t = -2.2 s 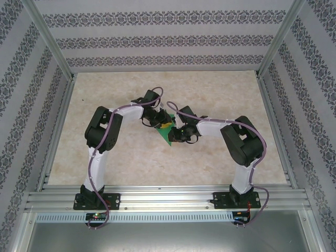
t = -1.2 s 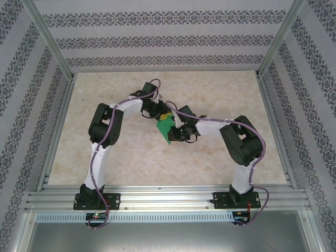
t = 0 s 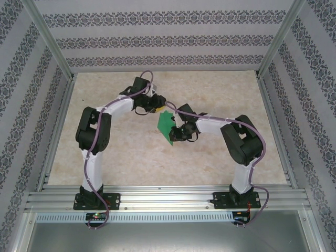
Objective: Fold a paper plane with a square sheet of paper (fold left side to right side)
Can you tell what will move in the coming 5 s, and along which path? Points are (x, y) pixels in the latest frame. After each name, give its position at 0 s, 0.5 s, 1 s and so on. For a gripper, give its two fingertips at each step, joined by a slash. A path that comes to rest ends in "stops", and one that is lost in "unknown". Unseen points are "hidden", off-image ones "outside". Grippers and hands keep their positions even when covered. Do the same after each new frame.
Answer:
green folded paper: (167, 125) (169, 128) (169, 128) (169, 127) (169, 127) (169, 128) (169, 128) (170, 127) (170, 127) (169, 124) (169, 118)
robot's left gripper: (163, 108)/(166, 105) (170, 118)/(174, 115) (170, 118)/(174, 115) (170, 118)/(174, 115) (170, 118)/(174, 116) (170, 118)/(174, 116) (170, 118)/(174, 115) (162, 106)/(168, 101) (156, 126)/(162, 121) (156, 121)/(162, 116) (156, 106)/(162, 100)
robot's right gripper: (171, 140)/(173, 140) (174, 140)/(175, 140) (170, 130)/(172, 130) (168, 131)/(170, 132) (171, 135)/(173, 135) (173, 141)/(175, 141) (177, 148)/(179, 148) (181, 131)/(187, 132) (173, 123)/(176, 124) (173, 125)/(173, 125) (176, 112)/(176, 112)

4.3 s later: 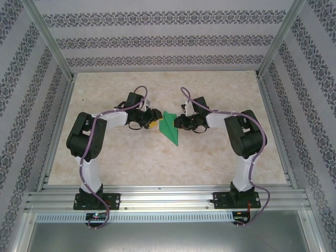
green folded paper: (170, 127) (169, 121) (168, 115) (169, 111) (170, 110) (172, 105) (174, 101) (175, 101) (178, 107) (181, 114) (180, 124)
robot's left gripper: (156, 124)/(162, 118) (154, 116)/(161, 110) (162, 104)/(168, 99) (171, 102)/(173, 100) (172, 101)/(173, 100) (173, 95)/(173, 95) (176, 91)/(176, 91) (176, 91)/(177, 90) (163, 100)/(170, 95) (120, 105)/(133, 99) (111, 110)/(124, 103)
robot's right gripper: (173, 125)/(175, 126) (176, 119)/(176, 119) (175, 110)/(175, 110) (173, 110)/(173, 110) (176, 108)/(177, 109) (184, 110)/(190, 114) (174, 112)/(177, 116) (175, 114)/(175, 115) (178, 117)/(178, 117) (187, 127)/(188, 127) (185, 134)/(187, 132)

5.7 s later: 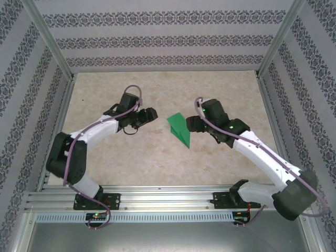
green folded paper: (180, 129) (181, 129) (181, 129) (177, 126) (177, 131) (177, 133) (177, 134) (178, 135) (178, 137) stops
robot's left gripper: (145, 122)/(156, 117) (168, 124)/(174, 120) (175, 123)/(175, 123) (172, 119)/(173, 119) (172, 125)/(173, 125) (170, 125)/(172, 126) (153, 115)/(162, 118) (171, 143)/(180, 148) (173, 145)/(182, 151) (171, 146)/(178, 151) (171, 147)/(177, 151)
robot's right gripper: (189, 122)/(203, 119) (201, 116)/(214, 119) (198, 116)/(207, 121) (189, 117)/(192, 119) (183, 121)/(184, 120) (182, 123)/(182, 123) (182, 124)/(182, 124) (184, 126)/(184, 126) (184, 127)/(184, 127) (184, 129)/(185, 129) (185, 129)/(186, 130)

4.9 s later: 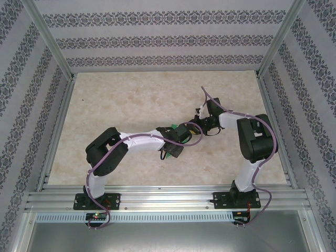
green folded paper: (177, 138) (176, 138) (174, 136) (172, 135) stops
robot's left gripper: (171, 147)/(177, 151) (173, 148)/(177, 150) (172, 145)/(173, 145) (172, 143)/(173, 143) (173, 141)/(174, 141) (172, 142)/(176, 141) (164, 133)/(169, 131) (167, 129)/(171, 127) (169, 131)/(171, 130) stops
robot's right gripper: (185, 130)/(185, 130) (194, 123)/(198, 126) (191, 128)/(197, 132) (177, 133)/(184, 137) (173, 134)/(179, 137) stops

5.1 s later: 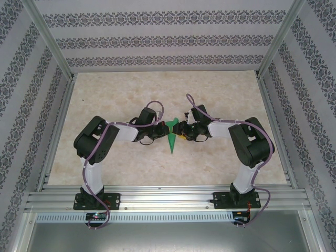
robot's left gripper: (169, 132)/(169, 132) (169, 132)/(169, 132) (169, 132)/(169, 132) (168, 132)/(169, 132) (168, 132)/(168, 132) (166, 132)/(167, 132) (157, 133)/(160, 131) (173, 143)/(174, 142) (173, 146)/(175, 146) stops
robot's right gripper: (172, 133)/(178, 136) (174, 132)/(179, 135) (173, 128)/(175, 129) (172, 131)/(174, 132) stops

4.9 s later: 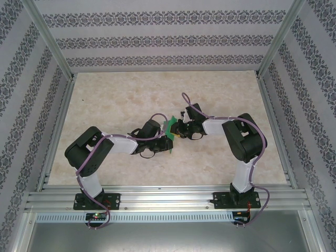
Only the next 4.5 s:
robot's right gripper: (170, 132)/(173, 134) (170, 132)/(173, 134) (173, 131)/(175, 133) (172, 134)/(173, 135) (170, 136)/(172, 137) (172, 133)/(173, 134) (173, 128)/(175, 129) (176, 123)/(177, 123) (181, 117)/(183, 117) (171, 136)/(173, 137)

